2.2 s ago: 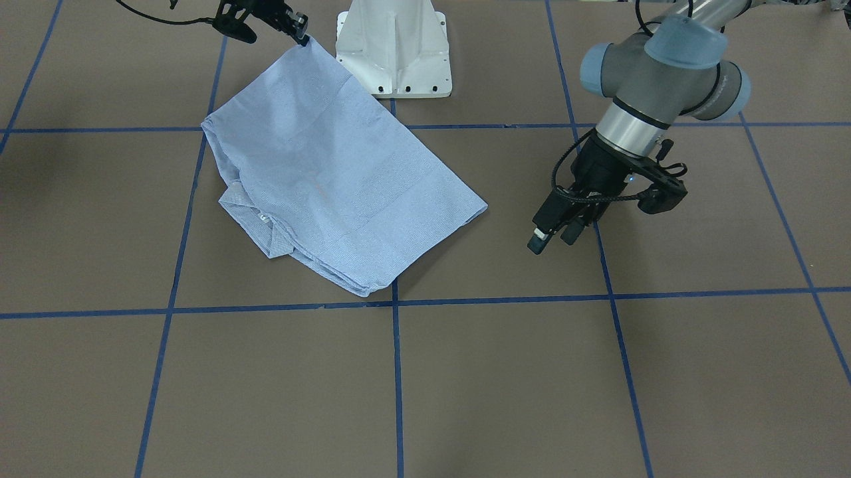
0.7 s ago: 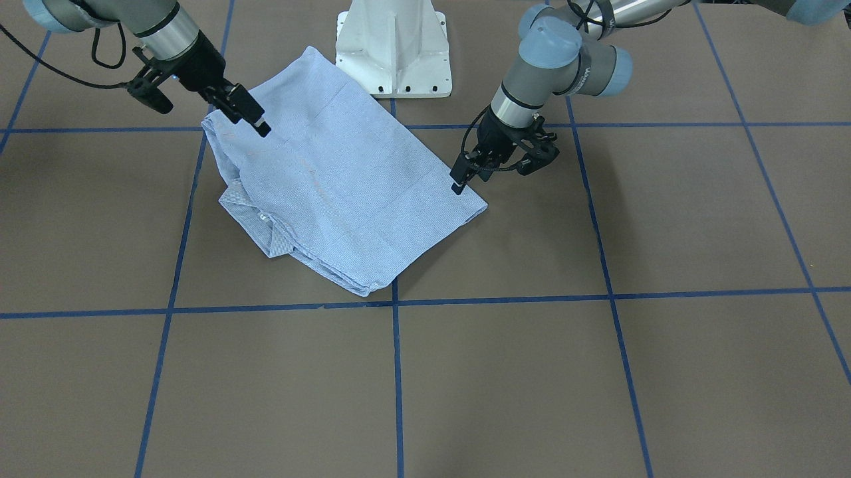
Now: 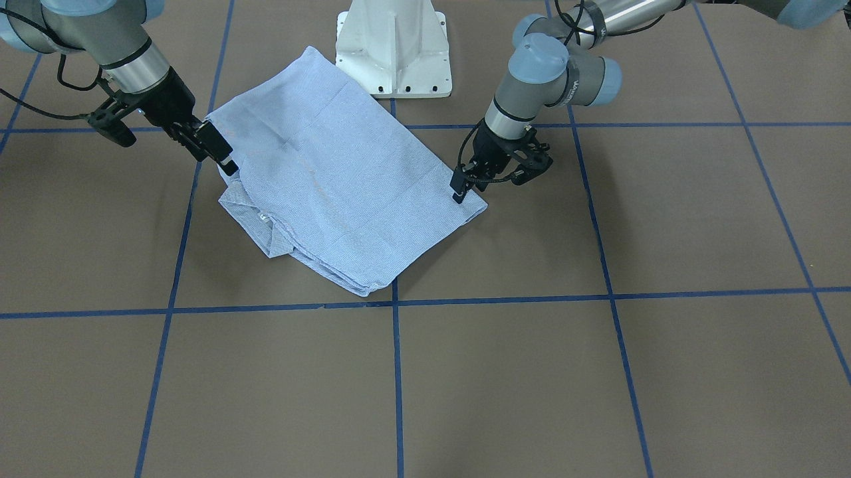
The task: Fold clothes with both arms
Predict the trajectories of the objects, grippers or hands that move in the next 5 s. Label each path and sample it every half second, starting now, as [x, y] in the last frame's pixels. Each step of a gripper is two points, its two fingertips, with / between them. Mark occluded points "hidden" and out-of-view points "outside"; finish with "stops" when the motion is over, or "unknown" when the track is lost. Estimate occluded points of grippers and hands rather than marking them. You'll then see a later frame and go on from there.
light blue striped shirt: [335, 177] [344, 185] [353, 194] [367, 220] [382, 247] [387, 258] stops
robot's left gripper: [478, 192]/[456, 203] [475, 206]/[469, 209] [487, 239]/[486, 239] [492, 335]/[492, 335] [500, 345]/[481, 353] [538, 286]/[514, 293] [543, 280]/[520, 287] stops
robot's right gripper: [234, 173]/[206, 161] [234, 174]/[206, 161] [235, 175]/[207, 163] [243, 178]/[215, 166] [264, 171]/[235, 161] [304, 149]/[276, 140] [319, 136]/[294, 125] [324, 131]/[306, 118] [321, 140]/[305, 128] [322, 144]/[307, 133] [319, 141]/[317, 139]

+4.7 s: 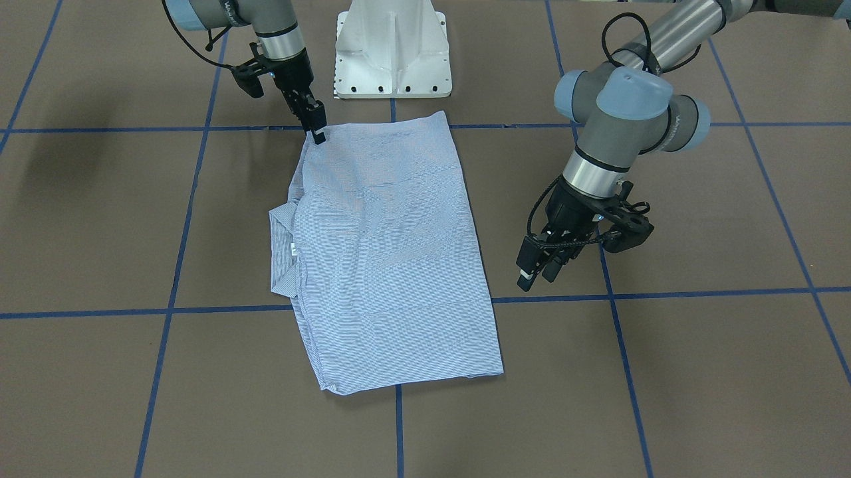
light blue striped shirt: [387, 258] [386, 256] [386, 255] [385, 254] [384, 252] [384, 252] [384, 252] [384, 252] [384, 252] [383, 243] [382, 233]
robot's left gripper: [546, 281]/[523, 289] [544, 279]/[521, 287] [510, 219]/[492, 227] [469, 144]/[453, 152] [460, 121]/[446, 130] [455, 117]/[444, 124] [452, 113]/[441, 119] [450, 118]/[444, 121] [447, 120]/[447, 120] [441, 98]/[441, 98] [447, 101]/[446, 101]
robot's right gripper: [323, 144]/[310, 134] [318, 140]/[318, 139] [319, 134]/[318, 133] [320, 130]/[320, 130] [321, 129]/[321, 128] [322, 128]/[321, 128] [321, 128]/[321, 128] [322, 128]/[321, 128] [321, 128]/[321, 128] [325, 111]/[324, 110] [311, 103]/[310, 102]

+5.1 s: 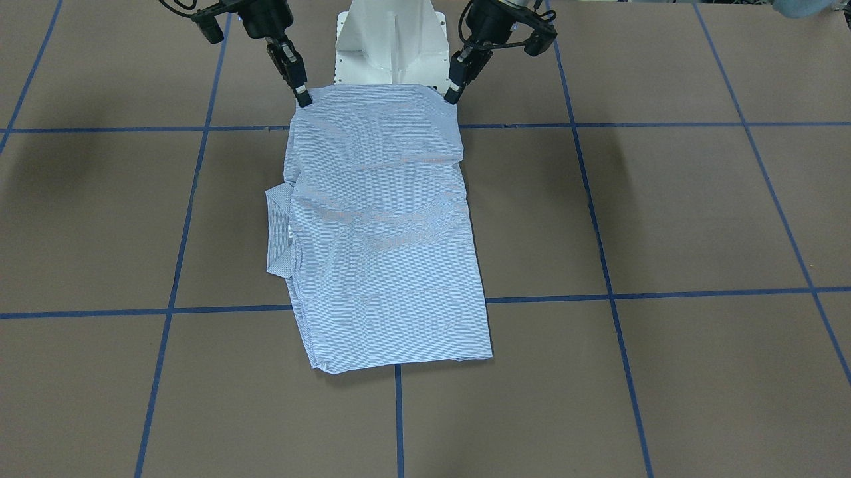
light blue striped shirt: [382, 231] [383, 253] [384, 274] [386, 294] [388, 312] [388, 326] [384, 331] stops
robot's left gripper: [450, 106]/[450, 106] [466, 151]/[466, 151] [468, 213]/[468, 213] [474, 273]/[474, 273] [481, 305]/[481, 305] [486, 333]/[485, 333] [511, 369]/[497, 381] [542, 378]/[522, 393] [587, 314]/[561, 316] [678, 273]/[648, 266] [791, 246]/[756, 236]
robot's right gripper: [307, 108]/[306, 108] [304, 158]/[303, 158] [302, 216]/[302, 216] [312, 276]/[312, 275] [323, 318]/[323, 317] [315, 351]/[314, 350] [318, 395]/[307, 380] [293, 423]/[260, 384] [186, 385]/[148, 358] [33, 327]/outside outside

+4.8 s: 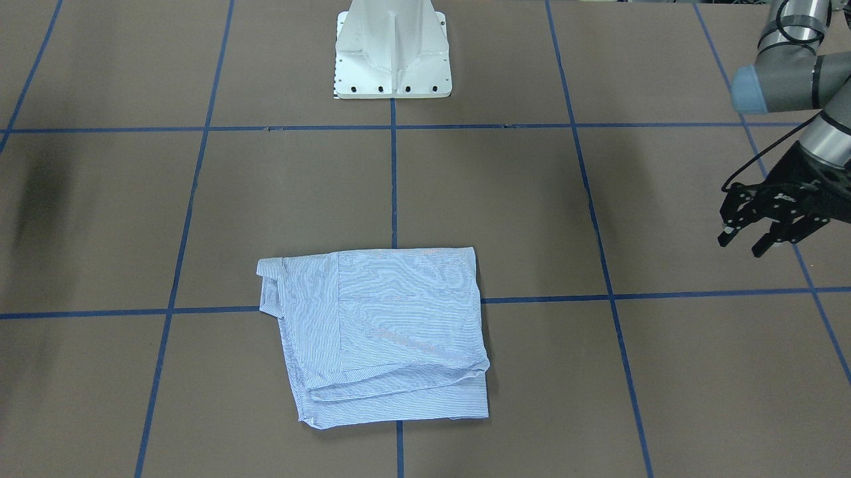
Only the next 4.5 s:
robot's left gripper: [751, 255]/[719, 245] outside/[804, 223] outside/[850, 208] outside stops

